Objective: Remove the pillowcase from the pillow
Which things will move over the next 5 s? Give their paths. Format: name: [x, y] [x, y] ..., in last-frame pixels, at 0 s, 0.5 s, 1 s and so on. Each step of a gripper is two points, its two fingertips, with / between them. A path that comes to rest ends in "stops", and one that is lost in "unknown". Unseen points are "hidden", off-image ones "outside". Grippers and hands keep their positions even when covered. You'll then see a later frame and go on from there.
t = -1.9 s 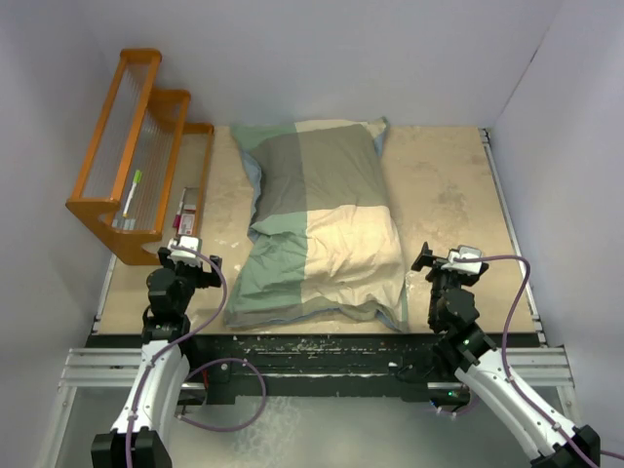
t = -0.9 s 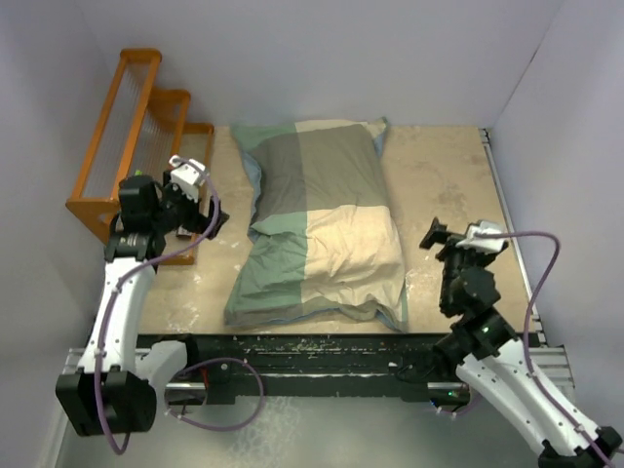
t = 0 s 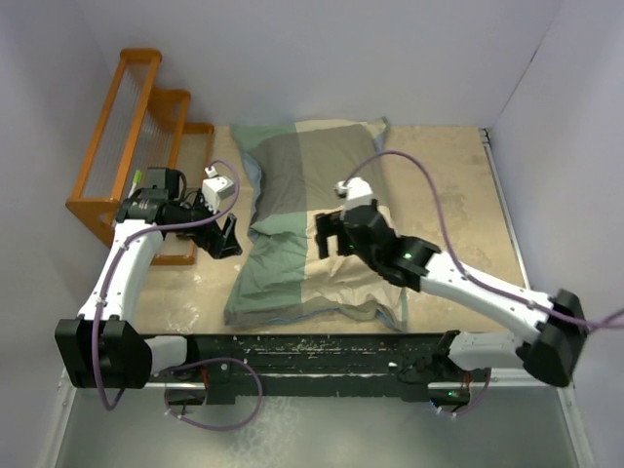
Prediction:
patchwork and blue pillowcase: [317, 224] [317, 224] [317, 224] [324, 216] [337, 213] [366, 208] [368, 207] [369, 207] [358, 216] [326, 237] [330, 254]
robot's left gripper: [223, 232]/[242, 251] [202, 225]/[224, 239] [200, 224]/[222, 239] [217, 226]/[237, 245] [270, 231]/[282, 259] [261, 180]/[272, 211] [308, 203]/[305, 235] [330, 223]/[329, 225] [333, 183]/[333, 183] [318, 123]/[318, 123] [352, 139]/[352, 139]
robot's right gripper: [318, 237]/[352, 226] [273, 253]/[295, 235] [286, 244]/[287, 244] [301, 167]/[301, 166] [338, 192]/[339, 192] [391, 181]/[391, 181] [397, 191]/[398, 191] [394, 186]/[396, 187] [384, 176]/[407, 182] [374, 177]/[407, 169] [374, 213]/[403, 201]

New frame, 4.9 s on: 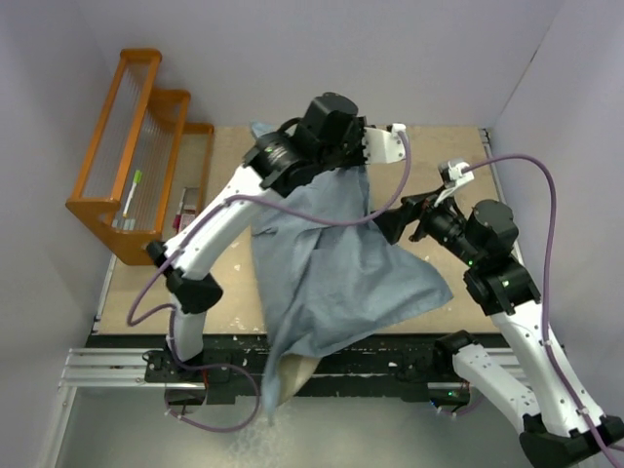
patchwork and blue pillowcase: [330, 258] [333, 222] [334, 213] stops
robot's left gripper: [351, 138]/[351, 138] [325, 148]/[328, 159] [334, 133]/[350, 165] [378, 195]/[396, 220] [379, 202]/[380, 202] [356, 179]/[378, 199] [341, 196]/[363, 218] [356, 206]/[378, 227] [356, 198]/[356, 198] [344, 194]/[344, 194] [332, 197]/[332, 197]
robot's right gripper: [372, 211]/[401, 197] [391, 203]/[425, 206] [410, 214]/[432, 225] [422, 215]/[444, 229] [419, 214]/[439, 226] [400, 218]/[415, 226] [373, 202]/[388, 207] [369, 196]/[381, 202] [388, 193]/[400, 201] [366, 203]/[380, 208] [408, 218]/[408, 218]

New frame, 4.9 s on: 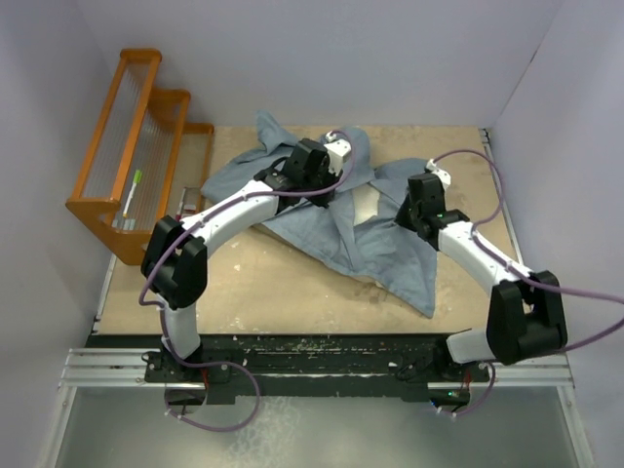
patchwork and blue pillowcase: [333, 208] [335, 208] [334, 208] [331, 207] [324, 203] [313, 189] [305, 189] [300, 203] [297, 202] [294, 202] [291, 202]
cream pillow with bear print: [337, 206] [339, 208] [338, 208] [335, 207] [331, 203] [322, 185] [315, 183] [310, 196] [306, 196] [303, 196] [301, 195]
robot's left gripper: [333, 197]/[333, 197] [326, 202]/[326, 202] [329, 203]/[329, 203] [329, 204]/[329, 204] [327, 206]/[327, 206] [306, 160]/[329, 184] [297, 82]/[320, 123] [330, 139]/[338, 174] [334, 138]/[337, 164] [295, 97]/[312, 143] [321, 126]/[326, 161]
robot's right gripper: [402, 217]/[402, 217] [426, 258]/[426, 258] [402, 195]/[417, 207] [376, 232]/[399, 250] [370, 222]/[374, 226] [369, 168]/[370, 168] [357, 169]/[357, 169] [345, 176]/[345, 175] [334, 176]/[335, 175] [332, 177]/[333, 176] [327, 181]/[328, 180]

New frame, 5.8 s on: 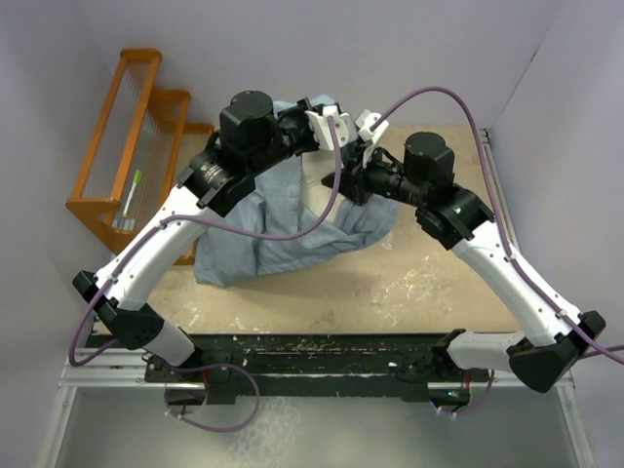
patchwork and blue pillowcase: [288, 203] [294, 208] [301, 214] [307, 221] [303, 228] [296, 215] [320, 174] [345, 160] [334, 180] [321, 177] [314, 175]
cream pillow with bear print: [297, 193] [304, 194] [312, 194] [319, 196] [317, 196] [302, 182] [313, 148] [326, 152] [318, 172] [307, 182] [305, 182]
robot's left gripper: [326, 108]/[326, 108] [332, 91]/[332, 91] [338, 83]/[338, 83] [295, 81]/[295, 81] [234, 108]/[266, 139] [265, 72]/[287, 127] [271, 95]/[291, 144] [284, 135]/[296, 182] [280, 140]/[290, 190] [291, 157]/[294, 205] [276, 190]/[277, 198]
robot's right gripper: [322, 179]/[323, 178] [326, 175]/[327, 174] [359, 189]/[360, 188] [366, 195]/[367, 194] [368, 193]/[369, 192] [335, 161]/[336, 160] [341, 114]/[342, 113] [337, 156]/[338, 155] [328, 174]/[329, 173] [311, 184]/[312, 183] [305, 191]/[305, 189]

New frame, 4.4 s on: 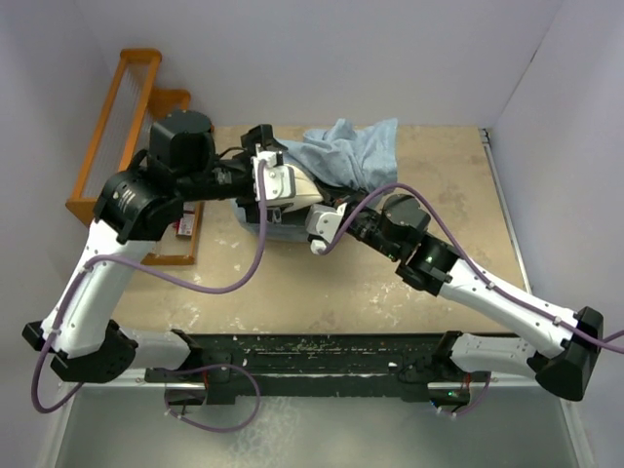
patchwork and blue pillowcase: [322, 177] [314, 176] [314, 170] [294, 161] [293, 164] [291, 166] [297, 170] [305, 207] [313, 226] [322, 236] [331, 244]
cream pillow with bear print: [307, 182] [304, 183] [308, 173] [295, 159] [294, 163] [293, 164] [297, 167] [307, 177] [319, 184] [331, 192] [341, 200]
robot's left gripper: [290, 151]/[294, 202] [276, 185]/[279, 205] [278, 168]/[279, 170] [269, 156]/[269, 158] [268, 162]/[268, 164] [268, 164]/[268, 166] [272, 164]/[272, 166] [271, 167]/[272, 170] [267, 156]/[268, 158] [281, 149]/[282, 151] [307, 168]/[307, 171]
robot's right gripper: [312, 185]/[313, 183] [306, 190]/[307, 189] [327, 181]/[345, 160] [376, 151]/[405, 140] [363, 136]/[369, 130] [368, 120]/[368, 120] [409, 120]/[409, 120] [420, 147]/[421, 147] [400, 158]/[423, 160] [386, 157]/[411, 110] [353, 173]/[367, 119]

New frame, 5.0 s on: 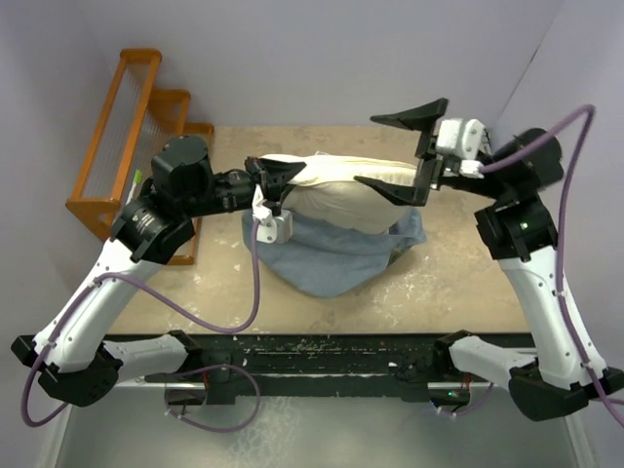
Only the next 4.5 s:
patchwork and blue pillowcase: [331, 244] [332, 236] [337, 211] [346, 194] [315, 201] [305, 200] [299, 191] [276, 190] [260, 210] [258, 220]
cream pillow with bear print: [341, 200] [346, 192] [364, 169] [382, 152] [365, 158] [374, 155] [401, 126] [419, 105] [505, 119] [474, 126]
robot's left gripper: [307, 168]/[307, 171] [311, 165]/[311, 167] [241, 126]/[263, 168] [237, 183]/[256, 210] [252, 185]/[266, 196] [234, 182]/[234, 182] [214, 151]/[214, 151] [180, 139]/[180, 139] [166, 161]/[166, 161] [231, 136]/[241, 142]
robot's right gripper: [354, 173]/[369, 118] [320, 186]/[328, 155] [390, 133]/[393, 131] [407, 118]/[408, 117] [386, 116]/[387, 114] [429, 119]/[430, 119] [493, 94]/[494, 96] [498, 90]/[498, 92] [581, 79]/[581, 82] [490, 98]/[490, 100]

